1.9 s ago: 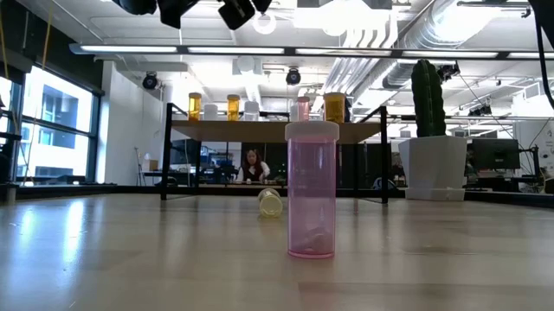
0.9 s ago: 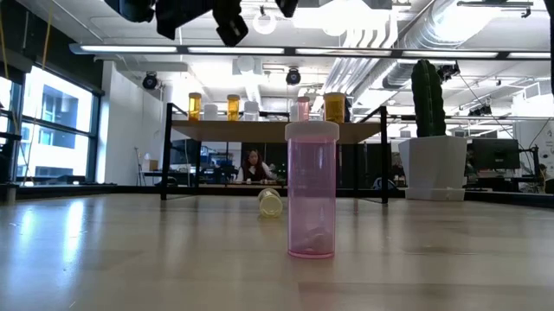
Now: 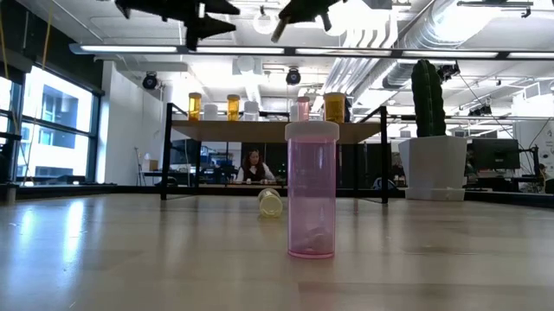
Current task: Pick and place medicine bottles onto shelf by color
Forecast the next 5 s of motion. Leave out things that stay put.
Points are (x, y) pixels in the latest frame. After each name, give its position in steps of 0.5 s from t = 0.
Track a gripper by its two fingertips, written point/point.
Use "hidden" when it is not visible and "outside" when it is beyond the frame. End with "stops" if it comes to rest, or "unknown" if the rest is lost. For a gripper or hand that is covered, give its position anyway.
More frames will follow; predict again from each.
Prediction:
small brown bottle: (280, 30) (276, 55) (276, 62) (272, 76) (272, 99) (278, 114) stops
robot's left gripper: (237, 27)/(240, 13) (223, 28)/(228, 17) (211, 28)/(219, 21) (209, 34)/(217, 27) (207, 39)/(215, 32) (207, 40)/(215, 33) (207, 40)/(215, 33) (207, 40)/(215, 33) (207, 40)/(215, 33) (206, 41)/(214, 35) (213, 38)/(218, 28)
robot's right gripper: (279, 17)/(281, 20) (273, 49)/(275, 51) (275, 49)/(278, 51) (268, 67)/(271, 69) (267, 100)/(269, 101) (273, 109)/(276, 110) (274, 115)/(277, 115) (274, 117)/(279, 119) (270, 103)/(276, 105) (270, 70)/(276, 74) (287, 43)/(291, 48)

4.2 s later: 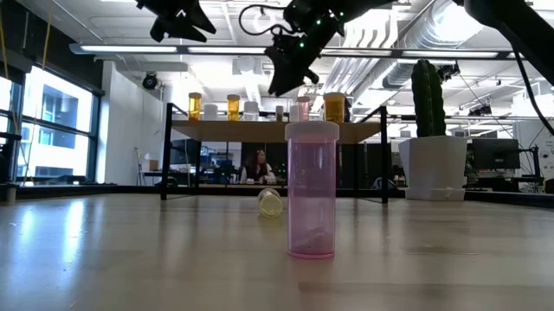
robot's left gripper: (207, 40)/(215, 33) (206, 47)/(213, 40) (213, 33)/(218, 20) (188, 29)/(188, 10) (154, 50)/(157, 37) (151, 52)/(155, 40) stops
robot's right gripper: (270, 93)/(275, 95) (272, 58)/(277, 62) (295, 36)/(298, 43) (302, 41)/(306, 51) (298, 61)/(308, 71) (277, 102)/(294, 115) (264, 140)/(286, 154) (245, 100)/(267, 117) (267, 156)/(291, 165) (264, 193)/(289, 200) (274, 211)/(289, 214)

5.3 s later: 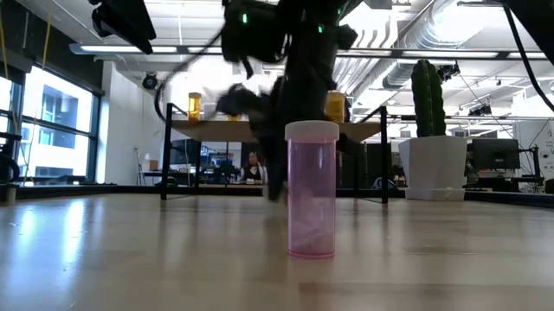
pale yellow pill bottle: (279, 193) (249, 86) (239, 30) hidden hidden hidden hidden hidden (223, 0) (233, 3) (241, 4)
robot's left gripper: (151, 53)/(153, 41) (155, 47)/(159, 34) (167, 24)/(171, 10) (196, 4)/outside outside outside outside outside outside (240, 10)/(242, 6) (253, 10)/(255, 7)
robot's right gripper: (280, 200)/(288, 201) (240, 89)/(246, 94) (232, 29)/(236, 33) outside outside outside outside outside outside outside outside

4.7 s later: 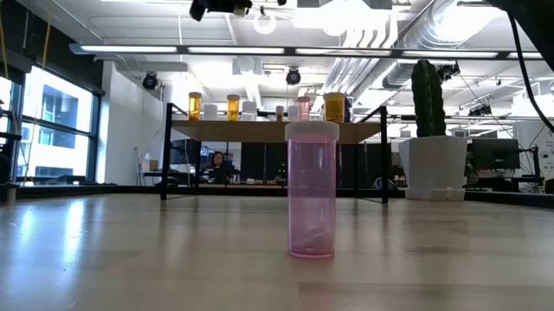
pale yellow pill bottle: (240, 5) (242, 4) (244, 3) (246, 2) (246, 2) (247, 3) (251, 12) (258, 32) (250, 54) (255, 68) (270, 63)
robot's left gripper: (248, 11)/(251, 7) (255, 6)/(257, 2) (255, 5)/(257, 1) (255, 5)/(257, 1) (253, 9)/outside (242, 22)/(250, 11) (223, 17)/(231, 7) (214, 9)/(222, 2) (207, 11)/(215, 6) (196, 16)/(206, 13) (196, 16)/(206, 12)
robot's right gripper: outside outside outside outside outside outside (248, 1)/(252, 5) (254, 23)/(258, 28) (243, 35)/(248, 40) (248, 62)/(253, 66) (260, 34)/(265, 38)

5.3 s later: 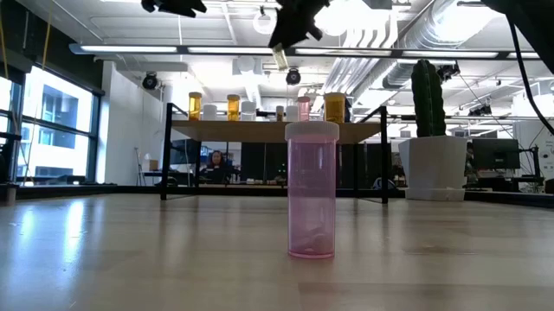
pale yellow pill bottle: (280, 57) (307, 48) (337, 61) (354, 89) (357, 102) (357, 109) stops
robot's left gripper: (196, 16)/(206, 12) (196, 16)/(205, 12) (196, 16)/(206, 12) (196, 16)/(206, 12) (196, 17)/(206, 12) (196, 18)/(205, 13) (194, 22)/(204, 17) (194, 23)/(204, 18) (196, 30)/(204, 22) (209, 11)/outside outside
robot's right gripper: (271, 47)/(275, 50) (298, 38)/(302, 42) (333, 42)/(338, 46) (347, 76)/(353, 80) (350, 92)/(356, 96) (347, 100)/(352, 103) (349, 103)/(355, 107) (347, 91)/(355, 97) (346, 45)/(351, 57) outside/(348, 13) outside

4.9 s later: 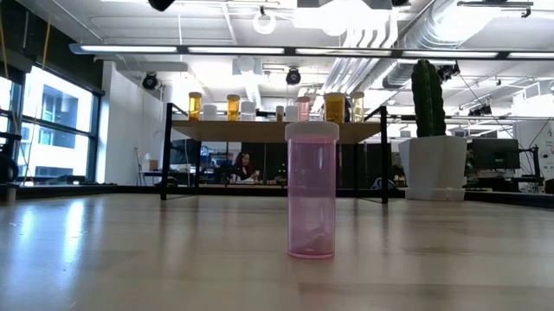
pink pill bottle: (312, 189) (312, 189) (312, 189) (312, 189) (312, 189) (312, 189) (310, 186) (302, 169) (254, 67) (261, 42) (273, 39)
robot's left gripper: outside outside outside outside outside outside outside outside outside outside (204, 17)/outside
robot's right gripper: outside outside outside outside/(301, 21) (325, 56)/(298, 89) (323, 102)/(298, 124) (321, 142)/(297, 157) (315, 144)/(301, 154) (255, 38)/(255, 56) (251, 9)/(255, 21) (273, 30)/(277, 37)

